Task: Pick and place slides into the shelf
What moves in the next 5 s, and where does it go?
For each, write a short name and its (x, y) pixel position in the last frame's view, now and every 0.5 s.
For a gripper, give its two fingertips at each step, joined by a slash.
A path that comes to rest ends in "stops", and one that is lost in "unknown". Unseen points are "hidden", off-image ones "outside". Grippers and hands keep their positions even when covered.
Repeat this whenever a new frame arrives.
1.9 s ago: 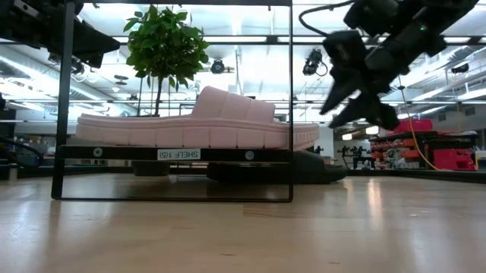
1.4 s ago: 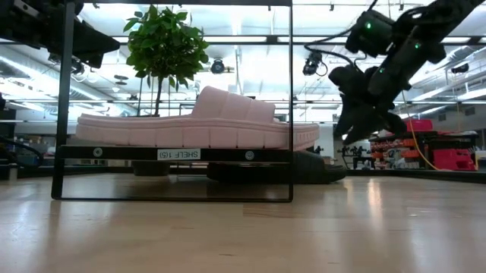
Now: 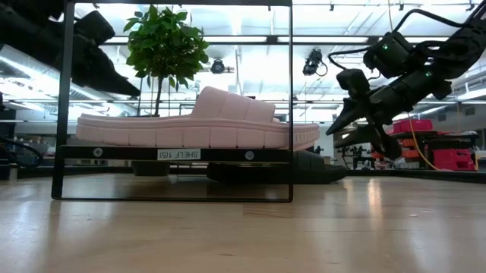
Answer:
black slide sandal: (276, 167) (276, 167) (270, 167) (270, 167) (269, 167) (281, 165) (301, 163) (322, 161) (350, 142) (401, 160) (412, 166)
robot's right gripper: (327, 134)/(334, 146) (311, 149)/(318, 160) (302, 148)/(308, 160) (303, 157)/(310, 168) (303, 157)/(306, 163) (305, 159)/(306, 160) (337, 151)/(337, 151) (351, 139)/(351, 139) (375, 107)/(375, 107) (374, 58)/(374, 58) (410, 87)/(413, 89)

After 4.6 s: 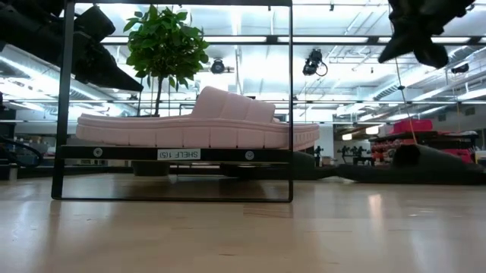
black slide sandal: (412, 166) (412, 166) (412, 166) (412, 166) (411, 167) (410, 167) (388, 168) (371, 168) (368, 167) (375, 159) (380, 122)
robot's right gripper: (378, 61)/(378, 61) (415, 92)/(420, 95) (424, 130)/(446, 133) (418, 143)/(445, 148) (419, 146)/(448, 153) (425, 156)/(454, 161) (412, 169)/(440, 178) (389, 157)/(401, 164) (393, 160)/(394, 161) (400, 143)/(400, 143) (396, 82)/(396, 82)

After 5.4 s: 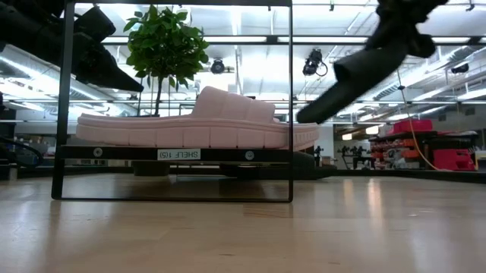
black slide sandal: (353, 82) (288, 78) (257, 101) (240, 119) hidden hidden hidden hidden hidden hidden hidden
robot's right gripper: (365, 50)/(365, 51) (302, 46)/(302, 46) (272, 72)/(272, 73) (274, 98)/(274, 99) (263, 111)/(263, 111) (262, 117)/(262, 118) (265, 122)/(265, 122) (267, 128)/(268, 129) (268, 127)/(271, 136) (279, 119)/(282, 128) (314, 129)/(319, 135)

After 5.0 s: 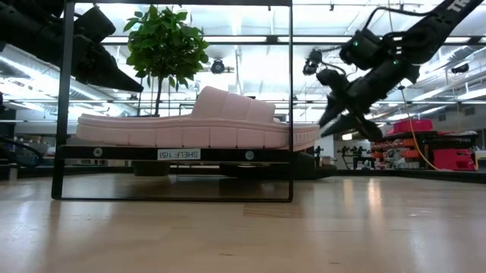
black slide sandal: (278, 167) (278, 167) (278, 167) (277, 166) (285, 165) (301, 151) (308, 120) (315, 89) (302, 81) (275, 90) (260, 104)
robot's right gripper: (314, 129)/(319, 135) (308, 141)/(316, 151) (298, 146)/(310, 160) (295, 149)/(303, 160) (301, 157)/(302, 157) (330, 134)/(331, 135) (356, 106)/(357, 106) (348, 71)/(348, 71) (320, 55)/(321, 55) (291, 72)/(291, 72) (277, 91)/(277, 91)

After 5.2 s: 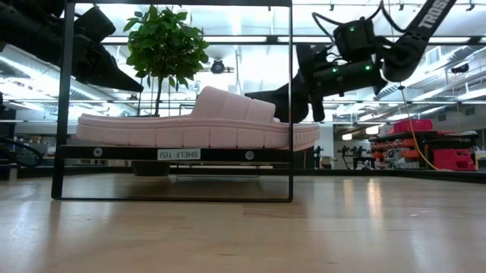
black slide sandal: (254, 110) (243, 124) (243, 128) hidden hidden hidden hidden hidden (247, 120) (248, 118) (251, 125)
robot's right gripper: (273, 94)/(273, 95) (252, 107)/(252, 107) (256, 114)/(256, 114) (259, 117)/(259, 118) (255, 115)/(255, 116) (265, 130)/(266, 131) (267, 133)/(268, 134) (253, 109)/(253, 110) (256, 110)/(257, 111) (266, 97)/(266, 98) (266, 113)/(266, 114)

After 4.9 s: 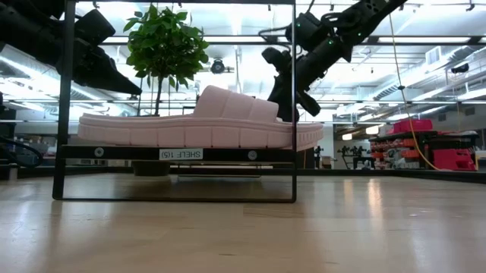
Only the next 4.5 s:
black metal shelf: (176, 99) (175, 99) (174, 99) (169, 98) (161, 97) stops
robot's right gripper: (264, 109)/(264, 110) (265, 113)/(266, 113) (270, 116)/(271, 116) (269, 132)/(269, 133) (266, 136)/(266, 137) (267, 139)/(268, 140) (266, 140)/(266, 140) (268, 143)/(268, 143) stops

